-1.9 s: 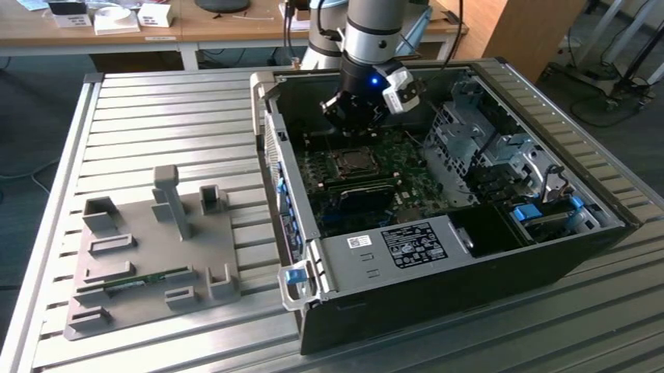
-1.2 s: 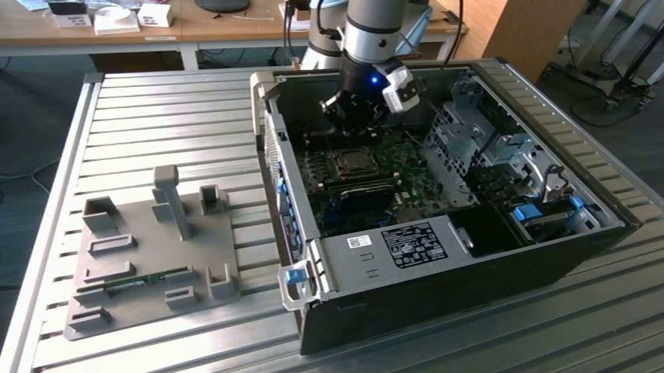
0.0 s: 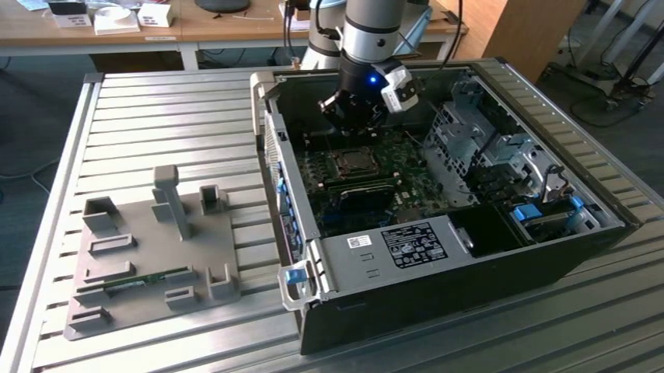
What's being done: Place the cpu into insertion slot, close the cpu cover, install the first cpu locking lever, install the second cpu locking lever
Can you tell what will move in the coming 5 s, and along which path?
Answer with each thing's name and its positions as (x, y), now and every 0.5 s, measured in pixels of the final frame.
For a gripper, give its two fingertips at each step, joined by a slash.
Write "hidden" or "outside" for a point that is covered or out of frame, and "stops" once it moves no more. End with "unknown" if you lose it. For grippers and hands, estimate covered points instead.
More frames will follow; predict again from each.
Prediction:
metal cpu locking lever: (348, 142) (348, 142) (347, 142) (346, 141) (345, 141) (344, 140) (343, 139) (340, 139) (335, 138) stops
gripper: (352, 143)/(352, 143) (352, 143)/(352, 143) (352, 142)/(352, 142) (349, 143)/(349, 143) (346, 143)/(346, 143) (347, 142)/(346, 142) (347, 141)/(346, 141) (343, 142)/(342, 142) (337, 143)/(336, 143) stops

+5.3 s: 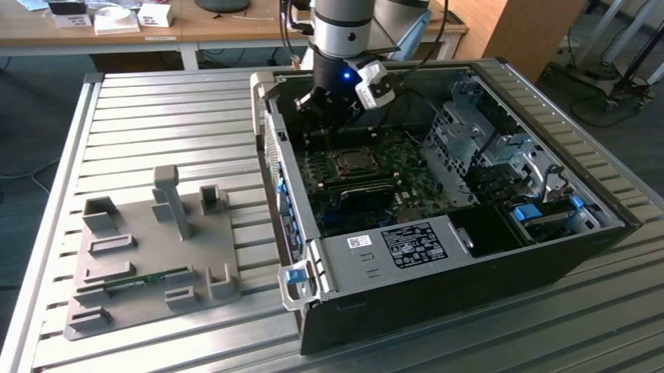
gripper: (334, 142)/(333, 142) (328, 143)/(328, 143) (327, 143)/(326, 143) (326, 143)/(326, 143) (325, 142)/(325, 142) (325, 142)/(325, 142) (325, 141)/(325, 141) (325, 141)/(325, 141) (324, 140)/(324, 140) (323, 138)/(323, 138) (321, 135)/(321, 135)

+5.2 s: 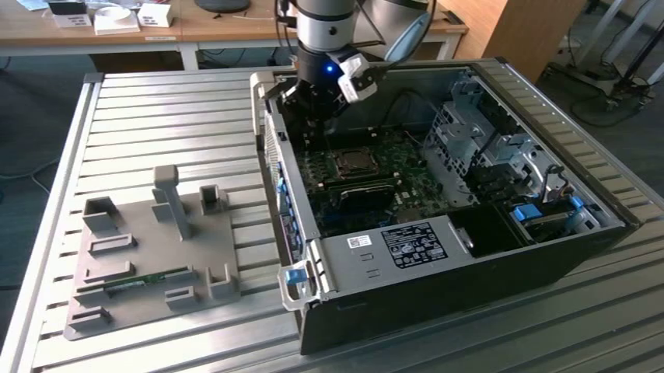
metal cpu locking lever: (325, 139) (324, 139) (324, 139) (324, 139) (324, 139) (324, 139) (326, 139) (328, 138) (331, 137) (335, 137) (340, 139)
gripper: (321, 134)/(320, 134) (319, 132)/(319, 132) (319, 131)/(319, 131) (319, 130)/(318, 130) (318, 129)/(318, 129) (319, 129)/(319, 129) (322, 128)/(321, 128) (326, 128)/(326, 128) (331, 127)/(331, 127) stops

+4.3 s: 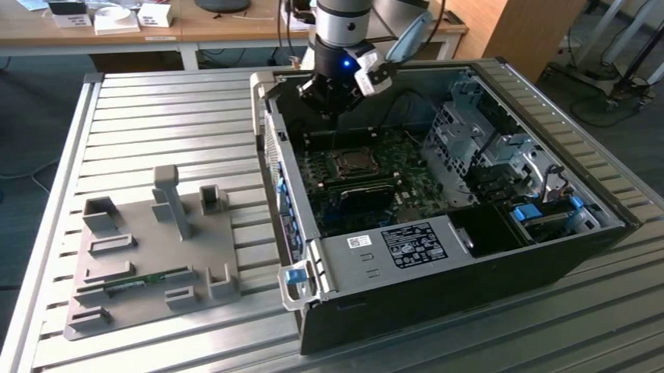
metal cpu locking lever: (333, 137) (338, 138) (343, 140) stops

